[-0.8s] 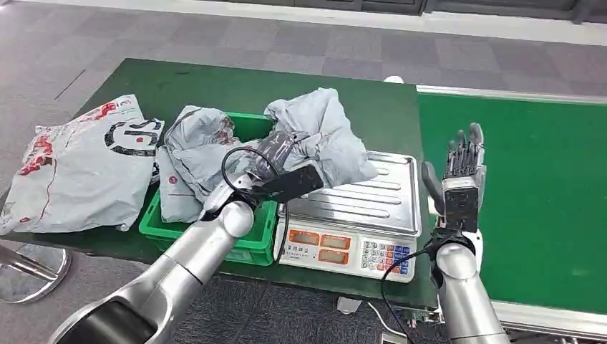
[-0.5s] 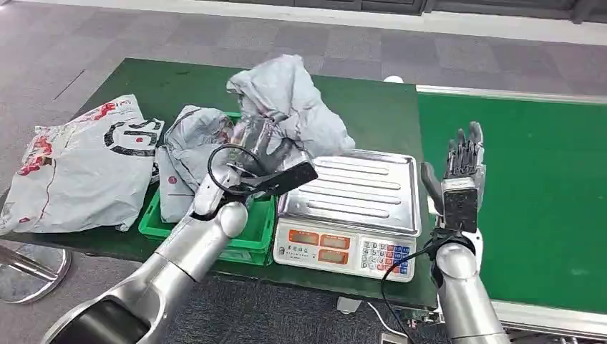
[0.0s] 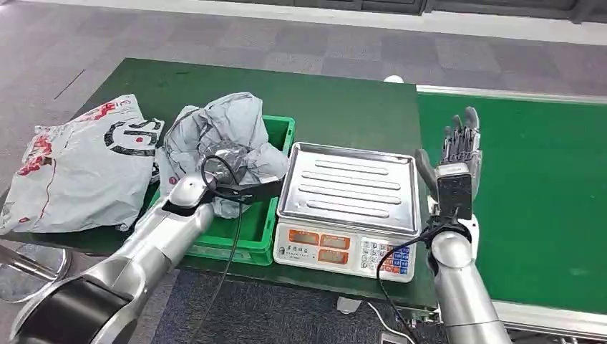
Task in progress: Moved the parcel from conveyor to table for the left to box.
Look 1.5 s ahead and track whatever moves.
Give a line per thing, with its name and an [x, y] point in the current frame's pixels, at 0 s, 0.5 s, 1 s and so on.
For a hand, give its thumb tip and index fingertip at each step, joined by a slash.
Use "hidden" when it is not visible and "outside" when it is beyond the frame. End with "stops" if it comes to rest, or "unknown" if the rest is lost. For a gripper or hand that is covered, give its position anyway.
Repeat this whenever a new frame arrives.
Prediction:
crumpled gray parcel: [240, 148] [236, 165] [234, 151] [235, 146]
left robot hand: [249, 158]/[231, 137] [241, 168]/[222, 150] [228, 125]/[218, 101] [233, 111]/[225, 83]
right robot hand: [419, 150]/[448, 128] [422, 154]/[449, 131] [420, 164]/[449, 141] [413, 169]/[443, 146]

